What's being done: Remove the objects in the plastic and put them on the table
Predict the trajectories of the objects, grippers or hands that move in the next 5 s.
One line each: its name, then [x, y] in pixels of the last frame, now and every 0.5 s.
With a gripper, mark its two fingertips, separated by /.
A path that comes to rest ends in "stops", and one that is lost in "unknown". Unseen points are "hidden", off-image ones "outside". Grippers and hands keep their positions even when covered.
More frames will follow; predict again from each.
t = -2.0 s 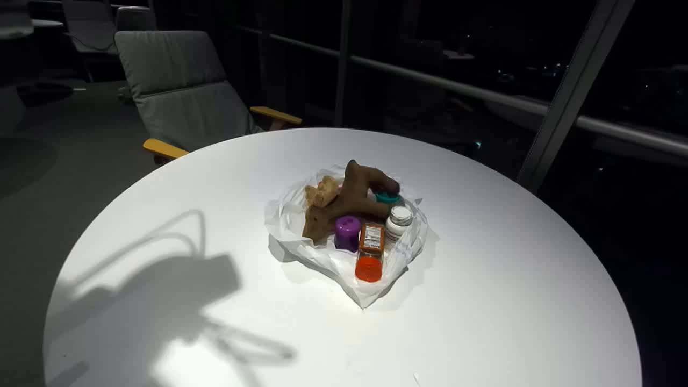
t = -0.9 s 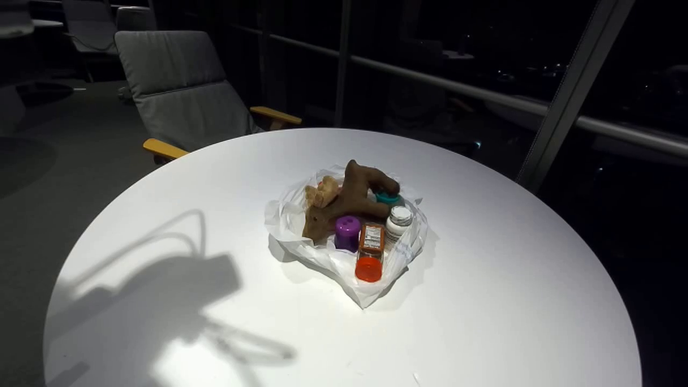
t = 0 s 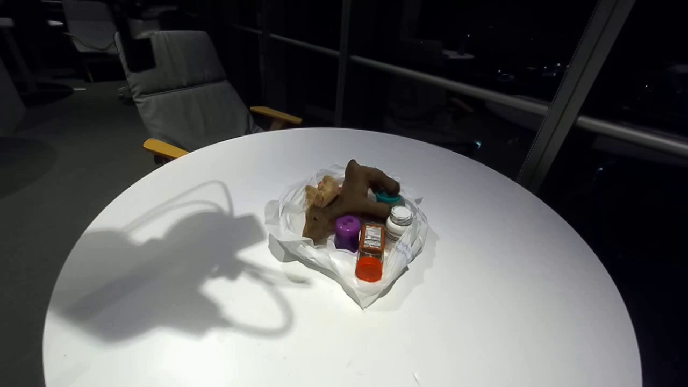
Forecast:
brown plush moose: [345, 201] [345, 201] [345, 201] [345, 200] [338, 187] [307, 140] [178, 121] [135, 172] [187, 196] [190, 204] [193, 212]
gripper: [144, 67]/[47, 45] [277, 125]/[224, 106] [341, 170]/[304, 153] [373, 195]/[344, 180] [364, 181]/[354, 176] [331, 114]/[325, 113] [201, 94]/[195, 93] [152, 149]/[146, 148] [202, 169]/[195, 168] [227, 146]/[201, 141] [275, 136]/[238, 126]

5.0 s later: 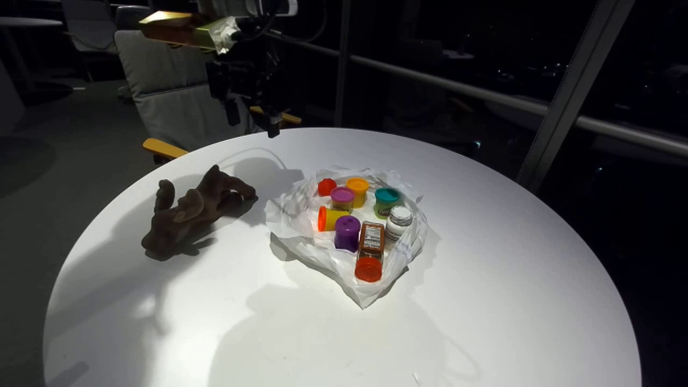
play-dough tub with pink lid: [342, 200] [342, 200] [342, 200] [342, 200] [342, 200] [341, 193] [339, 186] [320, 181] [253, 201] [224, 224] [226, 229]
gripper: [275, 136]/[238, 126] [283, 146]/[246, 134] [292, 159]/[254, 148] [320, 186]/[284, 176] [343, 196]/[309, 185] [354, 204]/[321, 193] [348, 209]/[330, 202] [334, 179]/[316, 172] [242, 213]/[223, 206] [227, 231]/[210, 220] [235, 230]/[207, 214]

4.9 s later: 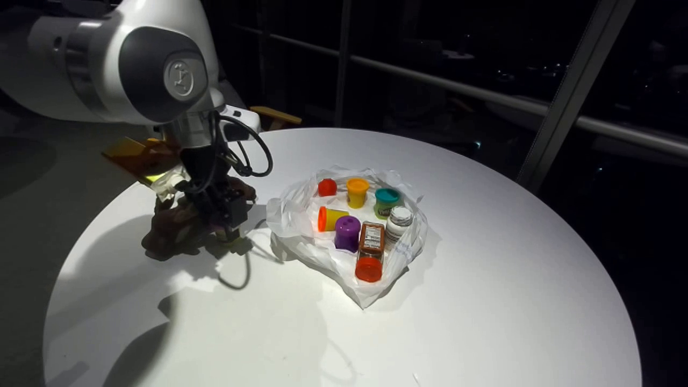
play-dough tub with orange-red lid: [333, 219] [333, 219] [333, 219] [333, 219] [333, 218] [334, 217] [334, 215] [336, 216] [313, 203] [288, 222] [263, 246]
gripper: [232, 237]/[209, 223] [258, 189]/[228, 173] [309, 198]/[285, 177] [317, 235]/[302, 208] [325, 226]/[314, 197] [333, 227]/[326, 197] [334, 226]/[331, 207] [338, 226]/[337, 212] [320, 214]/[315, 201] [236, 230]/[227, 215] [221, 276]/[211, 261]

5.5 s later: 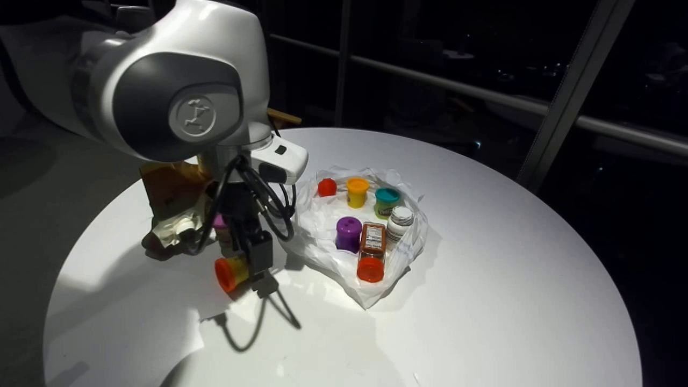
purple pencil sharpener: [348, 234] [348, 234] [348, 234] [348, 234] [348, 235] [348, 235] [336, 236] [301, 278] [279, 303] hidden [284, 329]
gripper: [256, 278]/[239, 251] [292, 242]/[274, 207] [344, 217]/[329, 184] [352, 232]/[340, 201] [351, 248]/[342, 219] [352, 248]/[347, 231] [343, 231]/[336, 213] [294, 279]/[285, 253] [288, 333]/[280, 301] [307, 353]/[291, 304] [357, 275]/[322, 239]

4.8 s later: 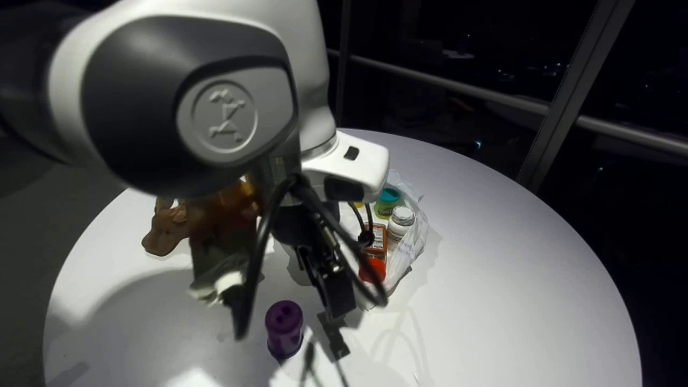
white pill bottle: [400, 224] [400, 224] [400, 224] [400, 224] [401, 224] [403, 224] [405, 224] [386, 219] [362, 225] [355, 225] [349, 226]
spice bottle with red cap: [373, 254] [373, 254] [373, 254] [373, 254] [373, 254] [373, 254] [373, 254] [357, 254] [328, 250] [324, 246] [320, 244]
white plastic bag: [350, 233] [350, 233] [350, 233] [350, 233] [350, 233] [350, 233] [350, 233] [344, 232] [332, 230] stops
play-dough tub with teal lid: [386, 202] [386, 202] hidden [386, 202] [386, 202] [386, 202] [386, 202] [383, 203] hidden hidden [373, 207]
gripper: [336, 317]/[307, 269] [375, 225]/[339, 200] [375, 227]/[354, 198] [395, 231]/[380, 201] [410, 227]/[397, 197] [409, 232]/[398, 207] [416, 235]/[408, 219] [400, 230]/[392, 214] [371, 236]/[364, 219] [359, 238]/[354, 222] [355, 233]/[350, 218]

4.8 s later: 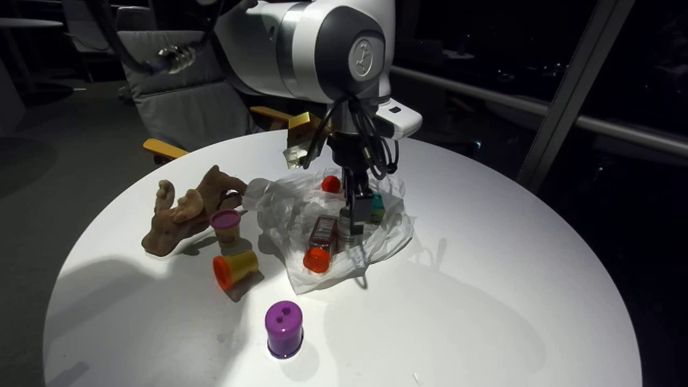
white pill bottle: [350, 226] [350, 224] [361, 214] [391, 270] [399, 303] stops
gripper: [357, 234]/[352, 218] [356, 233]/[351, 217] [372, 218]/[366, 199] [405, 279]/[396, 250] [411, 315]/[400, 284] [427, 298]/[403, 244] [368, 197]/[346, 164] [338, 194]/[318, 170] [345, 202]/[325, 181] [353, 200]/[335, 179] [359, 199]/[345, 179]

